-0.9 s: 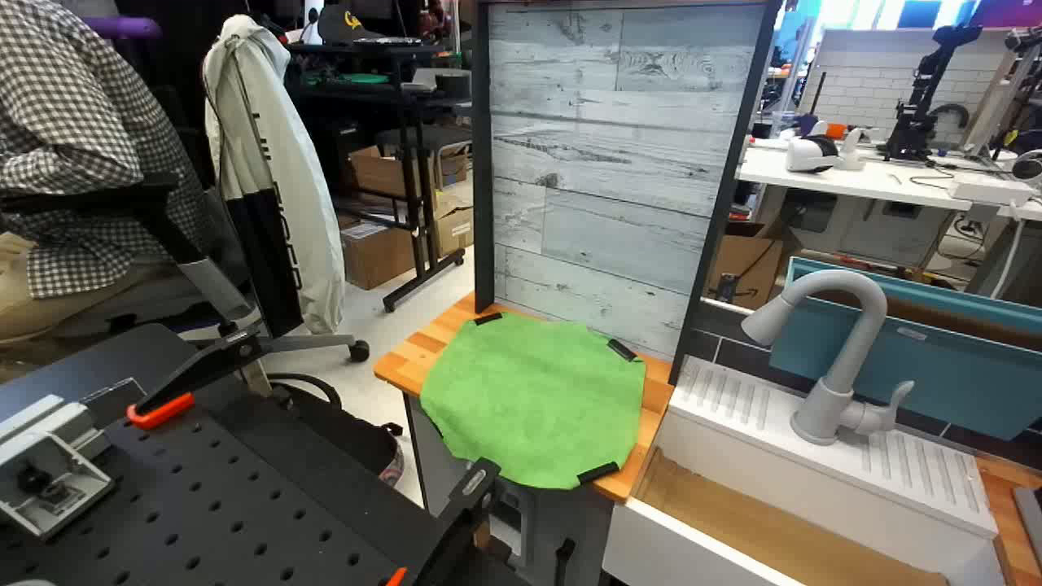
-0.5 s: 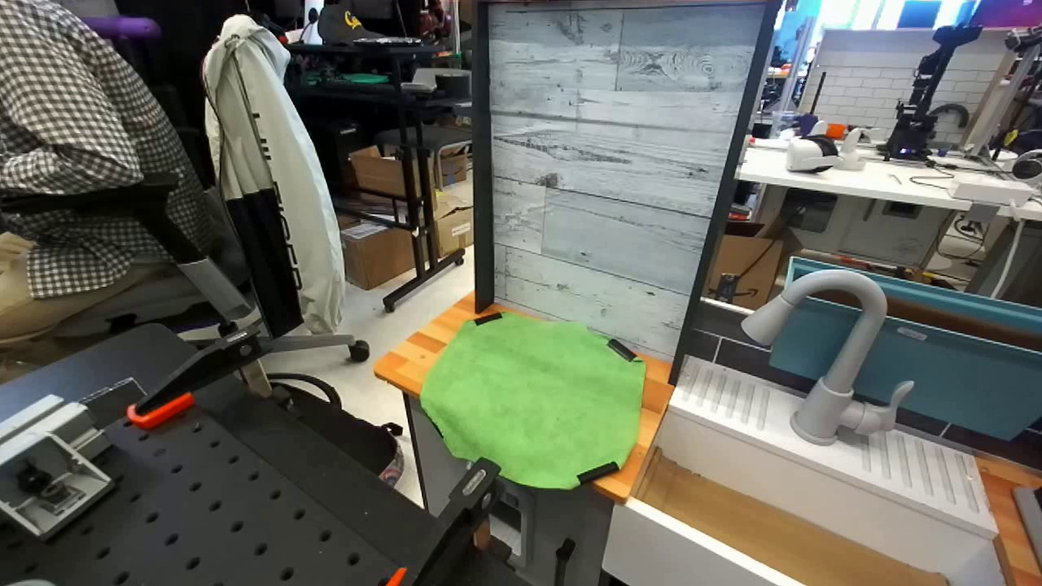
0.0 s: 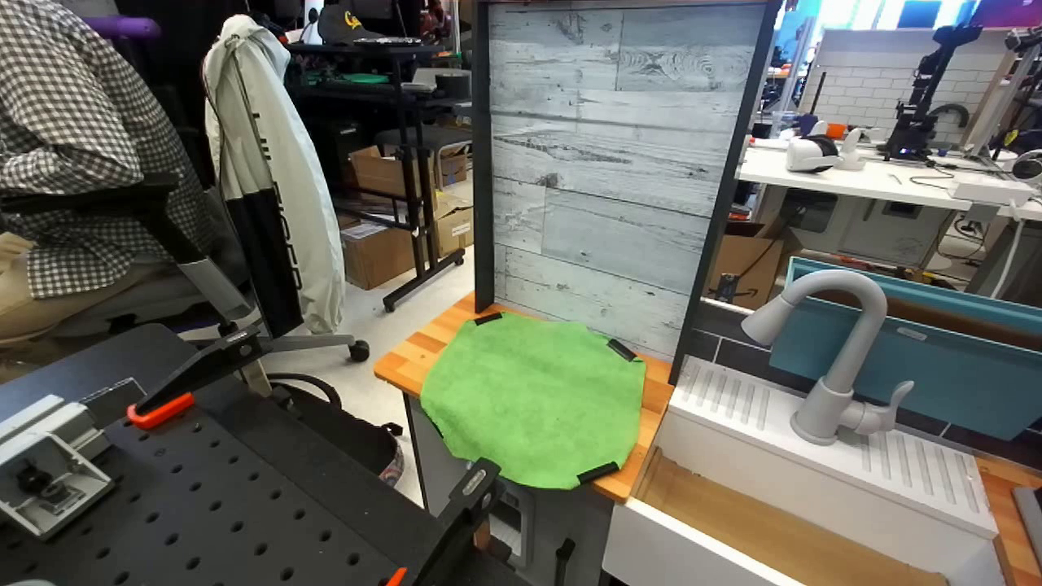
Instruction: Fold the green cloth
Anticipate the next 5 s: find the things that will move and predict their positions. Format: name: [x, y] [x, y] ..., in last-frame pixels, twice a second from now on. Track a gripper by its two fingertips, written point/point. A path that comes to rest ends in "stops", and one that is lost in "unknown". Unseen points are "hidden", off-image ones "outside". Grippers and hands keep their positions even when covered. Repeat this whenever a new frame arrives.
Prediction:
gripper: outside outside [544, 68]/[465, 48] [606, 275]/[536, 233] [629, 383]/[567, 331] [654, 454]/[599, 393] [666, 503]/[614, 436] [652, 515]/[604, 450] [623, 504]/[585, 454] [614, 483]/[601, 467] [613, 478]/[609, 473]

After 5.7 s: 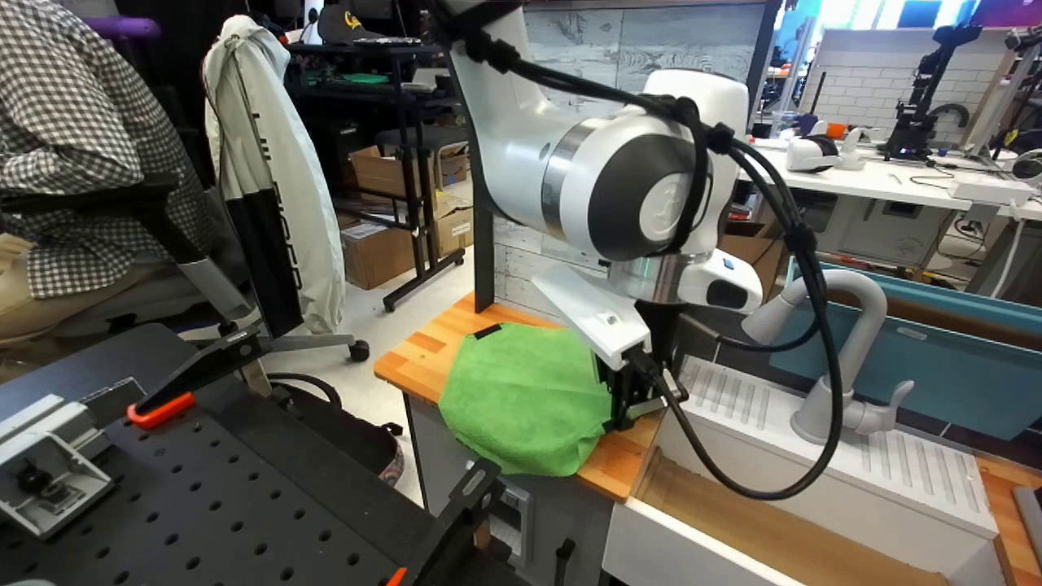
green cloth: [536, 396] [532, 382] stops
gripper: [623, 428]/[619, 423] [602, 355]/[597, 351] [556, 317]/[552, 314] [530, 321]/[526, 318] [523, 342]/[520, 340] [523, 357]/[520, 354] [532, 356]/[518, 345] [544, 359]/[509, 334] [546, 357]/[509, 329] [549, 344]/[509, 317] [540, 319]/[494, 293]

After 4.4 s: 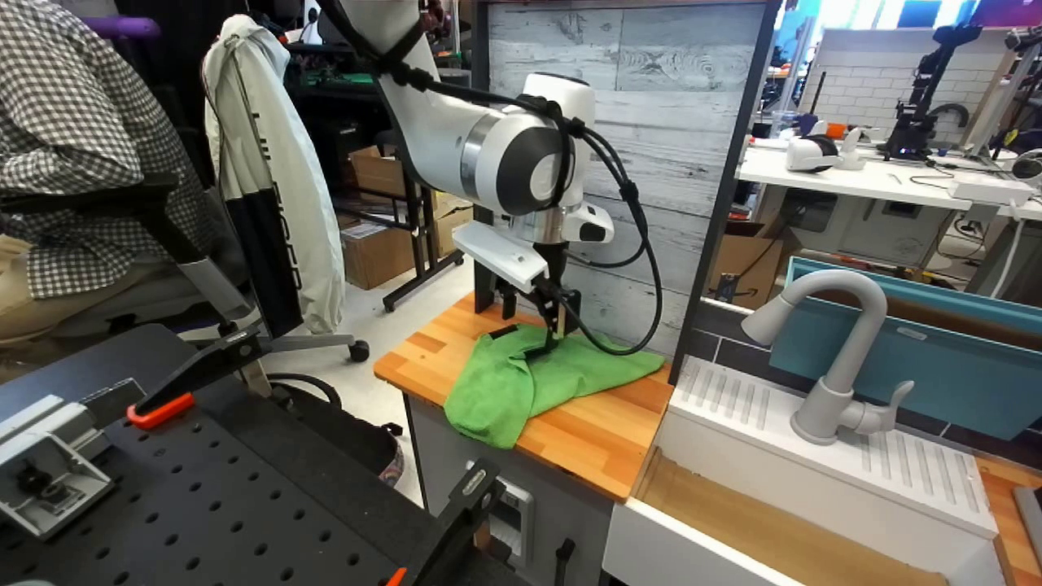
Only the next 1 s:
gripper: [550, 347]/[510, 319] [543, 325]/[498, 299] [538, 321]/[492, 294]

